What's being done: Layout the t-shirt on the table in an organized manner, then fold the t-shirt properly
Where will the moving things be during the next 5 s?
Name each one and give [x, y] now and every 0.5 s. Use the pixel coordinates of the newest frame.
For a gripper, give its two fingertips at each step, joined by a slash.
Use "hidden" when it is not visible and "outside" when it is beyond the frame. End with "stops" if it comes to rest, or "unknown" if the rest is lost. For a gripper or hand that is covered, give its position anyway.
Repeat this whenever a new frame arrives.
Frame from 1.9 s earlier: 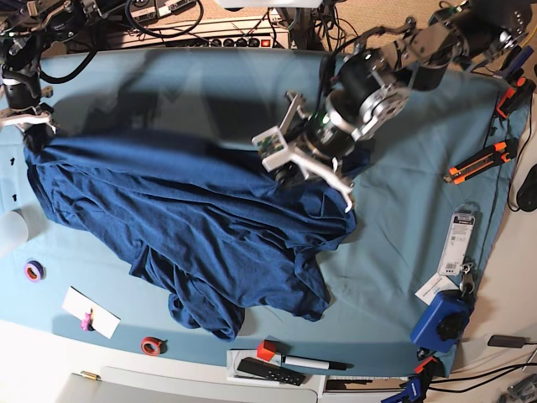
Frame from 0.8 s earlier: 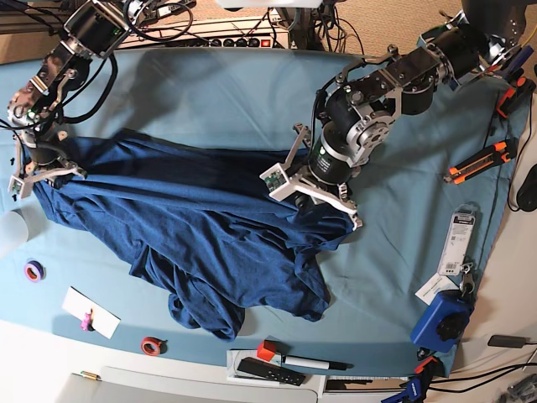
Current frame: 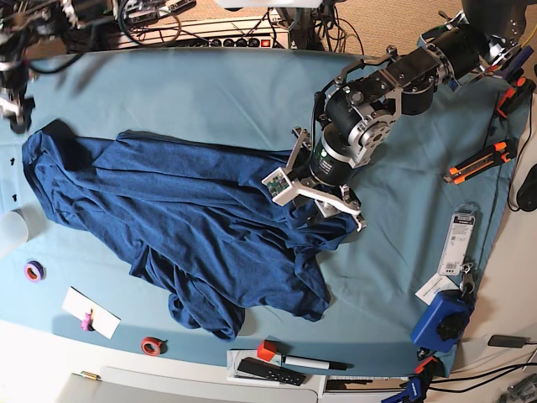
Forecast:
robot's left gripper: [310, 228]/[297, 208] [309, 217]/[297, 198] [309, 217]/[296, 198] [309, 217]/[296, 198] [309, 217]/[296, 198] [329, 225]/[313, 208] [392, 211]/[362, 196] [367, 168]/[339, 162] [351, 181]/[325, 179] [338, 186]/[332, 186] [345, 179]/[343, 178]
robot's right gripper: [29, 134]/[27, 121] [52, 157]/[49, 143] [47, 161]/[45, 147] [48, 135]/[45, 121] [55, 158]/[55, 144] [54, 156]/[54, 154] [55, 155]/[55, 153] [56, 155]/[56, 153] [56, 155]/[56, 153] [57, 154]/[57, 153] [49, 165]/[49, 164]

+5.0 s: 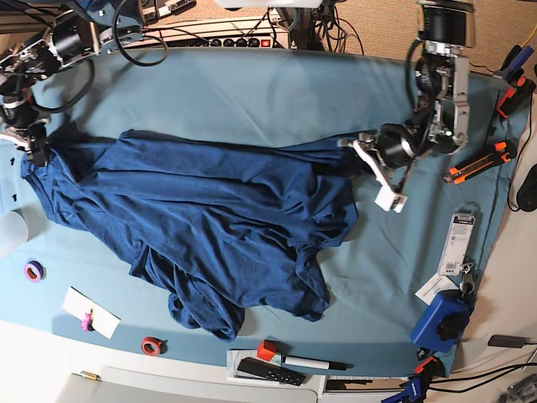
blue long-sleeved t-shirt: [202, 217] [204, 201] [206, 179] [209, 174] [210, 171] [210, 168] [210, 165] stops
robot's left gripper: [345, 179]/[343, 178] [368, 159]/[367, 159] [375, 125]/[373, 124] [393, 119]/[392, 118] [404, 117]/[398, 113] [423, 121]/[402, 109] [406, 113]/[388, 100] [415, 142]/[395, 127] [408, 147]/[388, 133] stops
robot's right gripper: [49, 165]/[49, 164] [45, 139]/[44, 137] [37, 114]/[37, 113] [34, 107]/[34, 106] [33, 104]/[30, 101] [32, 109]/[25, 101] [21, 117]/[13, 109] [16, 142]/[11, 138] [60, 154]/[44, 161] [112, 95]/[94, 105] [118, 60]/[106, 77]

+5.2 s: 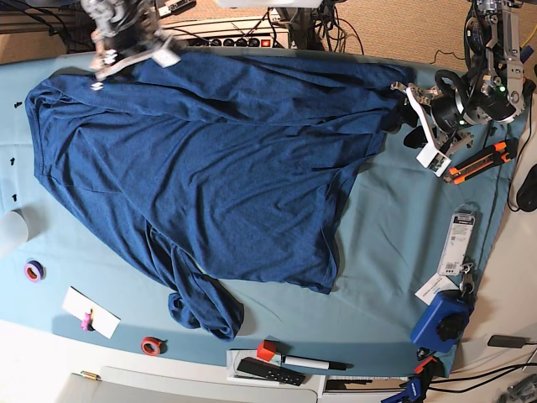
robot's left gripper: [406, 148]/[386, 134] [406, 148]/[386, 134] [406, 148]/[386, 134] [406, 148]/[386, 134] [406, 147]/[386, 134] [408, 160]/[387, 147] [388, 215]/[365, 203] [339, 185]/[319, 168] [339, 184]/[319, 166] [340, 184]/[319, 167] [342, 187]/[321, 170]
robot's right gripper: [132, 56]/[121, 74] [140, 42]/[130, 59] [132, 57]/[131, 58] [128, 104]/[127, 105] [151, 132]/[145, 138] [114, 143]/[95, 153] [86, 169]/[63, 168] [98, 193]/[82, 185] [73, 230]/[61, 220] [91, 213]/[75, 207] [109, 218]/[95, 213]

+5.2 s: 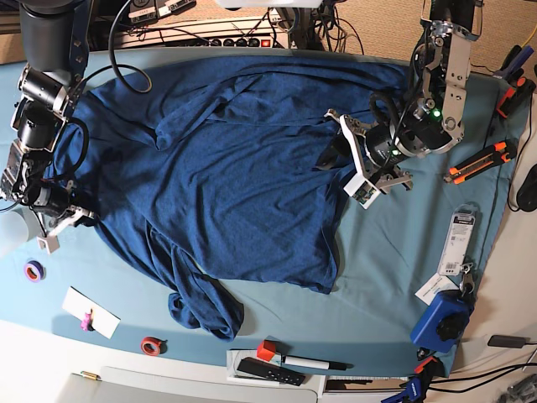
blue long-sleeved t-shirt: [214, 167] [214, 167] [214, 166] [213, 166] [213, 166] [212, 165] [212, 161] [212, 154] [211, 149] [212, 140] [212, 134]
robot's left gripper: [342, 188]/[321, 171] [359, 240]/[338, 234] [337, 273]/[317, 273] [315, 269]/[296, 268] [316, 270]/[314, 270] [306, 281]/[305, 281] [335, 272]/[334, 272] [349, 252]/[348, 252] [344, 239]/[343, 238] [365, 222]/[364, 221] [369, 196]/[368, 195]
robot's right gripper: [101, 212]/[100, 211] [90, 207]/[89, 206] [90, 207]/[89, 207] [90, 207]/[89, 207] [90, 208]/[89, 208] [83, 209]/[82, 209] [56, 220]/[56, 219] [62, 193]/[61, 192] [63, 185]/[63, 185] [64, 174]/[63, 174] [56, 146]/[55, 146]

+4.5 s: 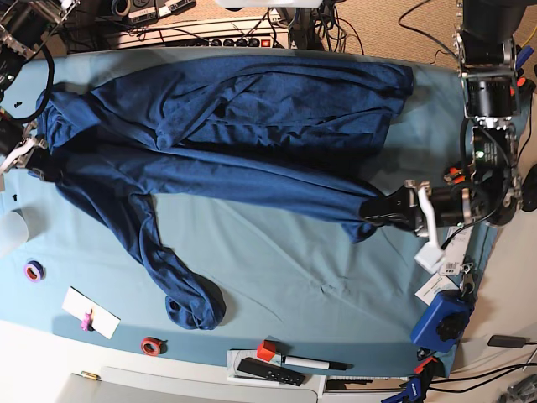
blue long-sleeved t-shirt: [212, 140] [212, 134] [212, 129] [213, 130] [213, 130] [213, 130] [213, 130] [218, 127] [223, 125] stops
robot's left gripper: [365, 222]/[364, 221] [369, 196]/[368, 195] [370, 183]/[366, 179] [398, 217]/[389, 209] [440, 281]/[430, 271] [455, 298]/[441, 289] stops
robot's right gripper: [64, 174]/[63, 174] [56, 146]/[55, 146] [55, 137]/[52, 136] [50, 162]/[35, 160] [51, 210]/[37, 207] [117, 234]/[101, 229] [163, 248]/[148, 243] [131, 238]/[130, 238] [169, 154]/[168, 155] [226, 135]/[204, 151] [162, 208]/[141, 203]

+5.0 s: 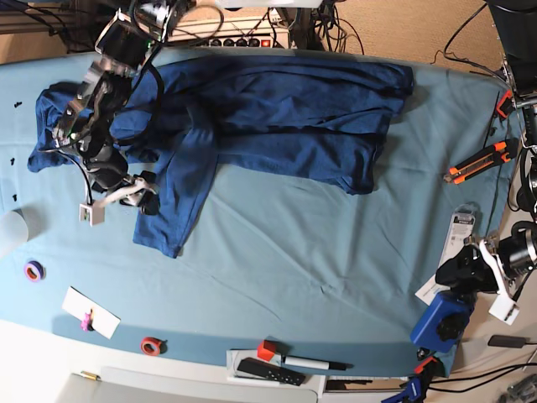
blue long-sleeved t-shirt: [225, 125] [225, 125] [228, 122] [232, 119] [233, 118] [233, 118] [233, 118] [233, 118] [235, 116] [201, 116] [171, 117]
robot's left gripper: [455, 295]/[441, 287] [455, 295]/[441, 287] [457, 296]/[442, 287] [460, 302]/[445, 295] [463, 300]/[447, 293] [446, 247]/[433, 240] [424, 153]/[409, 147] [381, 149]/[364, 144] [351, 128]/[350, 127] [290, 133]/[288, 132] [179, 126]/[177, 124]
robot's right gripper: [162, 207]/[142, 202] [158, 244]/[145, 231] [184, 250]/[184, 250] [259, 176]/[258, 177] [375, 133]/[374, 135] [351, 166]/[332, 185] [133, 206]/[113, 205] [79, 197]/[60, 193] [79, 196]/[60, 192] [65, 172]/[45, 166] [49, 151]/[28, 146]

